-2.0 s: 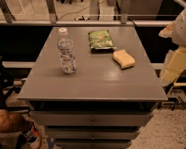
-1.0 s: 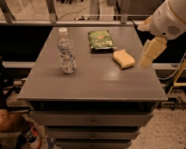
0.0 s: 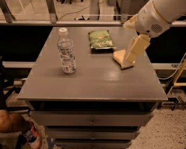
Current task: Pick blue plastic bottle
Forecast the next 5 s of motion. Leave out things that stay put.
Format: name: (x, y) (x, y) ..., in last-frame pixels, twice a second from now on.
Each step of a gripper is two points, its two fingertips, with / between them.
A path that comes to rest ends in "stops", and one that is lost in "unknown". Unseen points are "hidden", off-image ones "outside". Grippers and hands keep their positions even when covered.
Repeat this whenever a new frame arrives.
robot gripper: (125, 63)/(124, 26) (108, 60)/(106, 23) (94, 61)/(90, 26) (86, 63)/(85, 31) (82, 62)/(80, 31) (78, 62)/(76, 32) (76, 61)/(74, 33) (73, 59)/(71, 31) (70, 58)/(68, 30) (65, 53)/(64, 36) (63, 51)/(63, 37)

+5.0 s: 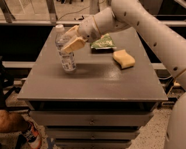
clear plastic water bottle: (65, 49) (70, 47) (76, 47) (77, 52) (76, 56) (73, 59) (71, 61) (67, 64) (66, 65) (65, 65) (64, 64)
robot gripper: (63, 51)/(63, 37) (68, 49)/(67, 36) (74, 51)/(71, 36) (75, 57)/(71, 42) (73, 61)/(69, 47) (70, 65)/(65, 51) (67, 69)/(62, 54) (63, 72)/(58, 58) (62, 73)/(57, 59) stops

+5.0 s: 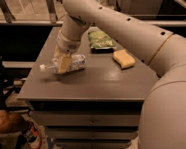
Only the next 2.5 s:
robot gripper: (60, 73)/(55, 59) (62, 76)/(55, 56) (65, 78)/(54, 52) (70, 79)/(59, 50) (82, 78)/(73, 48) (90, 78)/(82, 47)

